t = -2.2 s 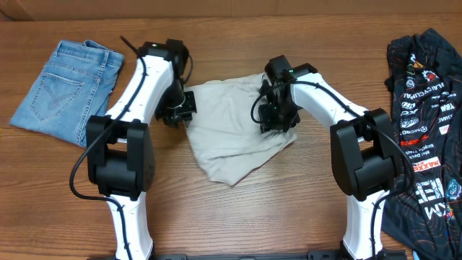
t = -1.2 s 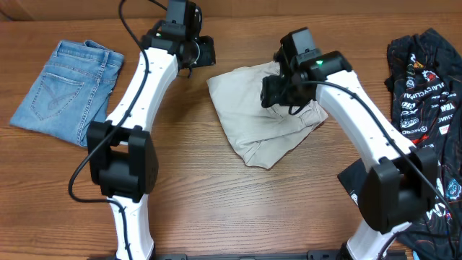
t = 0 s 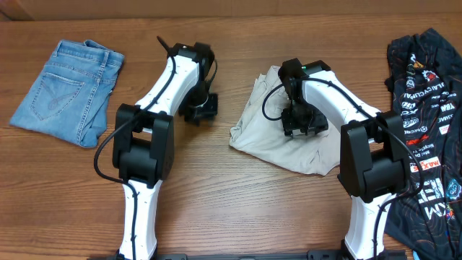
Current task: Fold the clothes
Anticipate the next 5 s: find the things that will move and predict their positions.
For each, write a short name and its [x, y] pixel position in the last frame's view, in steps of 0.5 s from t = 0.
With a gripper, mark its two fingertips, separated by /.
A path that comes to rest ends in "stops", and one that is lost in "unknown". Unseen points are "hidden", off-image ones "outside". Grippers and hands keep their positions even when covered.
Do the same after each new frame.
beige shorts: [290, 126] [290, 126] [290, 126] [290, 126] [253, 112] [147, 83] [87, 72] [82, 68] [87, 63] [87, 60] [83, 65]
robot's left gripper: [200, 123]/[215, 122] [225, 105]/[249, 107] [240, 108]/[262, 111] [250, 119]/[266, 120] [247, 123]/[248, 123] [95, 85]/[97, 84] [40, 85]/[41, 84] [51, 72]/[52, 72] [63, 60]/[64, 60] [48, 58]/[49, 58] [7, 80]/[26, 74]
robot's right gripper: [294, 136]/[316, 132] [293, 135]/[317, 132] [292, 135]/[316, 131] [291, 133]/[315, 130] [299, 113]/[328, 112] [321, 95]/[357, 98] [320, 95]/[355, 98] [319, 95]/[355, 98] stops

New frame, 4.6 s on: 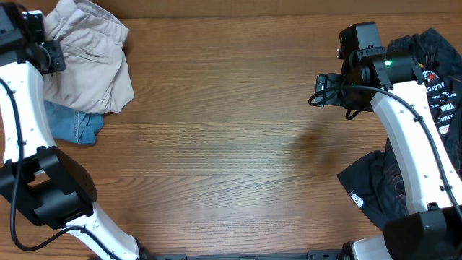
beige shorts: [87, 60] [82, 66] [77, 72] stops
robot's left gripper: [45, 59]/[47, 59] outside/[30, 82] [5, 110]/[35, 87] [89, 81]/[124, 69] [127, 104]/[163, 98] [113, 108]/[158, 111] [109, 162]/[156, 169] [115, 185]/[160, 191] stops
robot's right gripper: [320, 98]/[355, 101] [318, 99]/[354, 102] [318, 99]/[354, 102] [300, 82]/[336, 83] [294, 85]/[329, 87] [316, 94]/[356, 97] [334, 146]/[374, 150] [333, 154]/[374, 158] [340, 158]/[382, 162] [344, 155]/[385, 155] [325, 148]/[364, 144]

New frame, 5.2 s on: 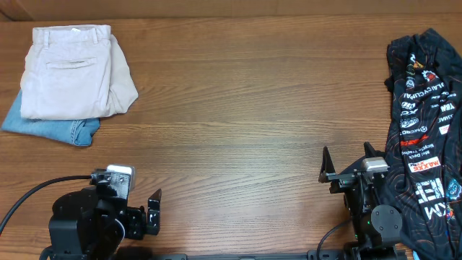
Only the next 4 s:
robot's left gripper: [115, 186]/[160, 192] [115, 185]/[160, 192] [112, 185]/[158, 191] [123, 161]/[164, 165] [128, 151]/[168, 155] stops

